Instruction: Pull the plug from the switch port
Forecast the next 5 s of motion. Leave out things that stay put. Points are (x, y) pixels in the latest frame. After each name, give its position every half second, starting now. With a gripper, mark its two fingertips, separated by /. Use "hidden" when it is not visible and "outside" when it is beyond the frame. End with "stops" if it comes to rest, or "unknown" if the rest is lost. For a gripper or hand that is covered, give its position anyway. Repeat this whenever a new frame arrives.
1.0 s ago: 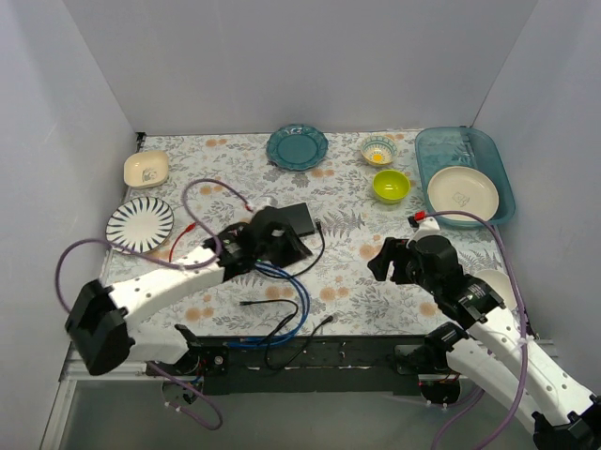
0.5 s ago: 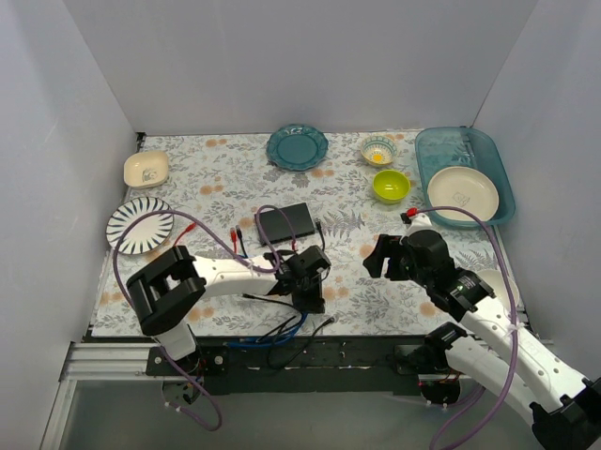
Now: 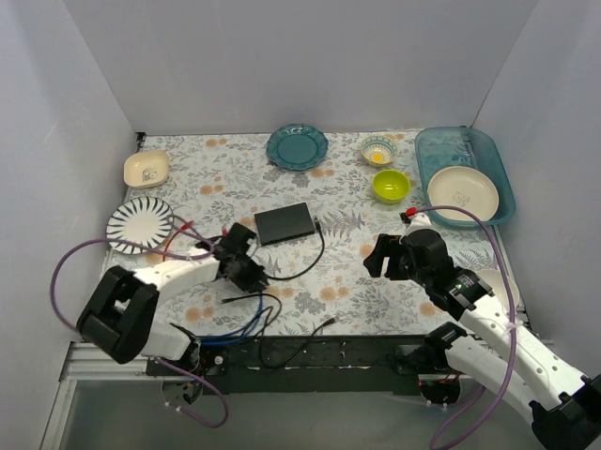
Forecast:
blue ethernet cable: (231, 300) (187, 296) (177, 301) (177, 302) (177, 302) (177, 302) (177, 302) (177, 302) (159, 299) (141, 302) (141, 302)
short black ethernet cable: (282, 255) (282, 255) (282, 255) (282, 255) (279, 282) (266, 302) (265, 303) (232, 306) (208, 303) (201, 302) (201, 302)
long thin black cable: (276, 331) (220, 332) (216, 332) stops
robot's left gripper: (264, 288)/(267, 285) (202, 262)/(205, 256) (295, 252)/(301, 249) (300, 269)/(306, 266) (263, 311)/(269, 308) (259, 255)/(264, 251) (325, 308)/(330, 308) (269, 301)/(271, 299) (204, 262)/(206, 257) (242, 236)/(245, 233) (252, 233)/(254, 230)
robot's right gripper: (365, 261)/(388, 261) (363, 264)/(385, 264) (359, 264)/(381, 263) (359, 264)/(382, 262) (361, 265)/(384, 263) (360, 265)/(383, 263) (360, 264)/(383, 263) (361, 266)/(384, 265) (359, 263)/(382, 261) (340, 226)/(346, 227) (326, 218)/(326, 218)

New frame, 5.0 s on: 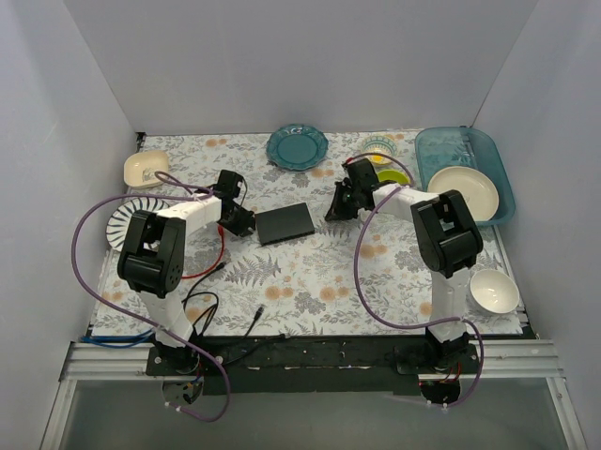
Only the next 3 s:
black network switch: (285, 223) (298, 229) (311, 250) (313, 257) (313, 258) (317, 257) (318, 256)
robot's left gripper: (250, 233)/(253, 230) (267, 232)/(270, 229) (281, 248)/(284, 246) (280, 266)/(283, 264) (269, 272)/(275, 267) (280, 271)/(285, 267) (273, 260)/(278, 256)
robot's right gripper: (327, 218)/(327, 218) (326, 232)/(326, 232) (340, 257)/(340, 257) (342, 255)/(342, 255) (348, 242)/(349, 242) (360, 262)/(361, 262) (364, 264)/(365, 264)

